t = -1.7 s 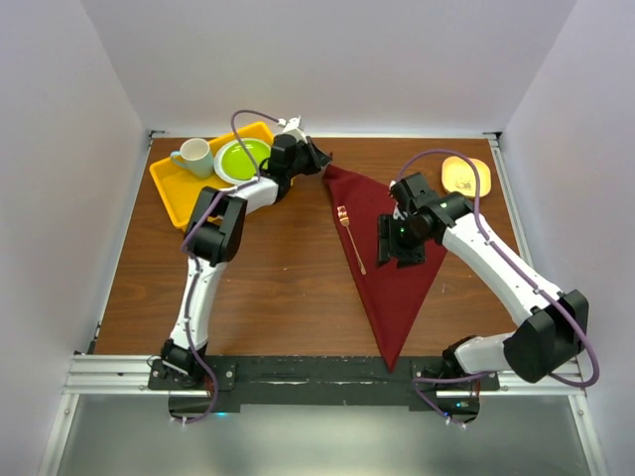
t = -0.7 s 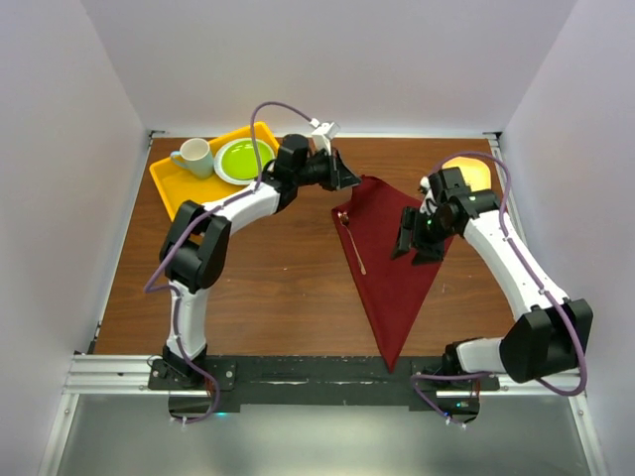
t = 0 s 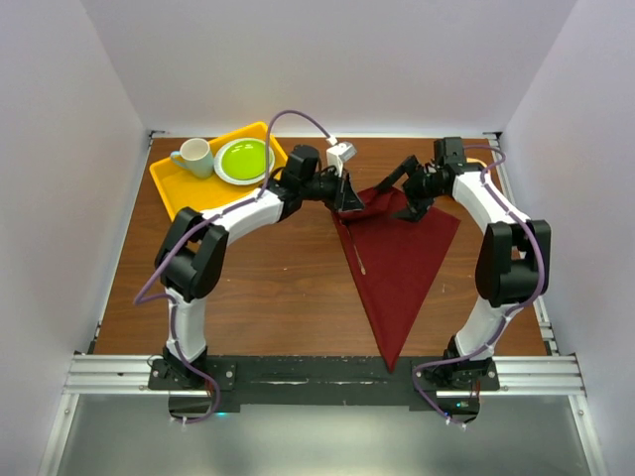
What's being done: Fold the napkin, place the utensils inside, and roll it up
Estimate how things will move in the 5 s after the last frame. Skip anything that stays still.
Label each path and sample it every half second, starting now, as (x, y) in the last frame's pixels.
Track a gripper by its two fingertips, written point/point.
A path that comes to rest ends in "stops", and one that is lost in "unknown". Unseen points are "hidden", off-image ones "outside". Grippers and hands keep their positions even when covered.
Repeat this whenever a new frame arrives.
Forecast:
robot's left gripper: (364, 206)/(364, 206) (368, 212)/(368, 212) (365, 226)/(365, 226) (356, 244)/(366, 252) (366, 225)/(369, 226) (364, 242)/(366, 242) (359, 247)/(362, 247) (349, 237)/(353, 236) (327, 219)/(336, 216) (333, 213)/(341, 210) (330, 213)/(341, 209)
robot's right gripper: (375, 189)/(390, 215) (367, 195)/(378, 215) (383, 207)/(400, 223) (386, 227)/(404, 241) (378, 219)/(396, 231) (376, 199)/(382, 202) (392, 203)/(398, 205) (398, 204)/(404, 206) (401, 203)/(406, 205) (400, 203)/(403, 204) (399, 201)/(410, 204)

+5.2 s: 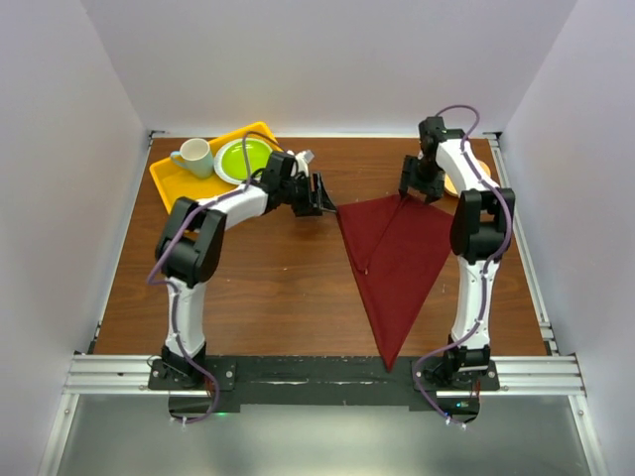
dark red napkin: (397, 264) (397, 264) (397, 264) (397, 264) (397, 262) (398, 256) (398, 249) (397, 240) stops
robot's left gripper: (322, 213)/(335, 210) (313, 229)/(327, 228) (303, 233)/(317, 230) (298, 232)/(313, 229) (298, 232)/(312, 229) (298, 235)/(313, 232) (300, 237)/(314, 234) (298, 236)/(311, 233) stops
robot's right gripper: (403, 199)/(424, 203) (375, 302)/(400, 295) (387, 374)/(401, 365) (382, 374)/(391, 370) (383, 370)/(391, 367) (386, 349)/(386, 349) (370, 272)/(370, 272) (355, 225)/(355, 225) (347, 215)/(347, 215) (345, 213)/(345, 213) (339, 215)/(345, 212)

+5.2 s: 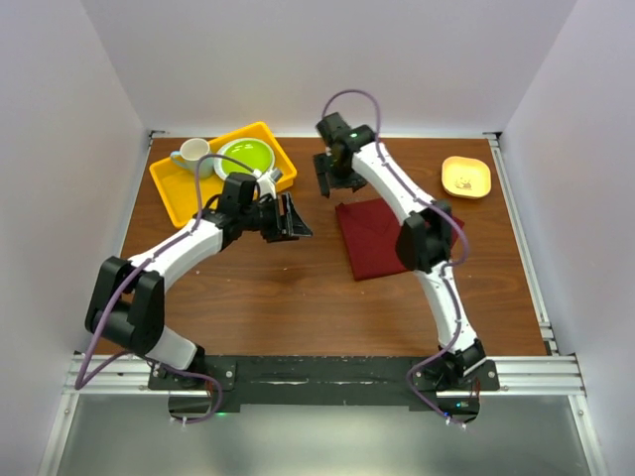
dark red napkin: (397, 236) (397, 236) (397, 236) (397, 236) (397, 236) (393, 236) (373, 240) (354, 251) stops
robot's left gripper: (299, 237)/(312, 233) (352, 221)/(358, 220) (356, 222)/(360, 221) (359, 207)/(367, 205) (333, 185)/(342, 184) (314, 207)/(325, 205) (307, 208)/(318, 206) (283, 212)/(296, 208) (250, 236)/(263, 226) (252, 243)/(264, 233) (247, 239)/(259, 229)
robot's right gripper: (330, 194)/(354, 189) (407, 242)/(423, 243) (419, 254)/(427, 256) (425, 244)/(437, 246) (395, 222)/(396, 222) (386, 224)/(386, 224) (364, 225)/(364, 225) (341, 239)/(358, 231) (315, 295)/(329, 273) (320, 298)/(331, 281) (322, 296)/(330, 282)

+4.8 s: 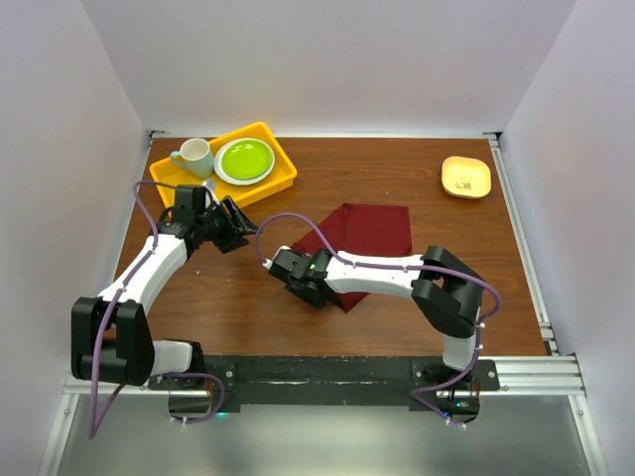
robot's left gripper: (248, 241)/(260, 231) (247, 238)/(259, 228) (246, 237)/(258, 226) (250, 244)/(262, 233) (261, 259)/(272, 245) (291, 272)/(302, 257) (307, 274)/(318, 258) (313, 270)/(313, 270) stops
robot's right gripper: (322, 297)/(331, 281) (322, 294)/(330, 280) (324, 291)/(333, 278) (326, 286)/(331, 279) (328, 281)/(328, 281) (328, 281)/(328, 281) (328, 280)/(328, 280) (329, 280)/(329, 280) (318, 289)/(333, 274) (319, 283)/(333, 268) (324, 273)/(325, 272)

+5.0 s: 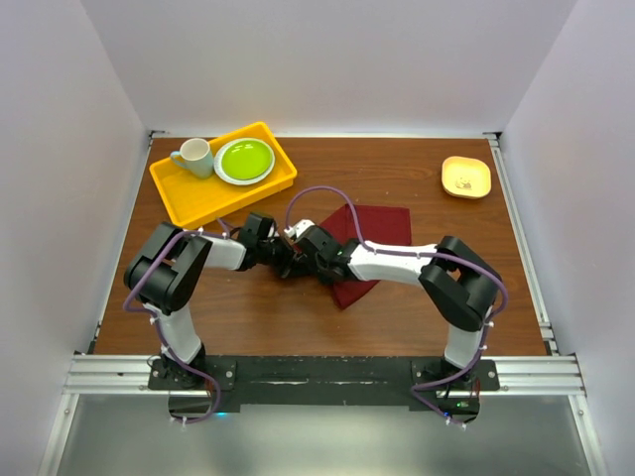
dark red napkin: (356, 252) (360, 252) (368, 254) (377, 251) stops
robot's left gripper: (315, 270)/(315, 270) (305, 254)/(314, 244) (307, 250)/(311, 248) (328, 252)/(330, 252) (344, 258)/(344, 258) stops
robot's right gripper: (323, 273)/(325, 272) (324, 271)/(326, 271) (336, 270)/(336, 271) (345, 265)/(346, 266) (346, 266)/(347, 267) (347, 266)/(347, 267) (345, 264)/(348, 266) (343, 260)/(365, 258) (335, 279)/(358, 261) (344, 279)/(360, 265) (352, 270)/(352, 269)

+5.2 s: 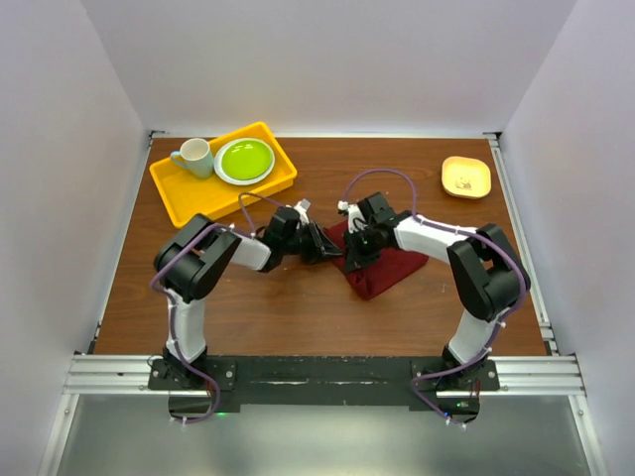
dark red napkin: (376, 254) (372, 258) (370, 266) (372, 268) (364, 270) (362, 268) (350, 258) stops
robot's left gripper: (339, 254)/(340, 253) (305, 256)/(317, 249) (314, 275)/(323, 265) (318, 252)/(324, 248) (344, 228)/(344, 228) (346, 243)/(346, 243) (311, 238)/(311, 238) (301, 231)/(302, 230) (309, 231)/(309, 231) (324, 253)/(324, 253) (323, 256)/(323, 256)
robot's right gripper: (348, 271)/(348, 271) (339, 276)/(339, 276) (339, 281)/(339, 281) (340, 281)/(340, 281) (338, 280)/(338, 280) (338, 280)/(338, 280) (333, 279)/(333, 279) (328, 279)/(329, 279) stops

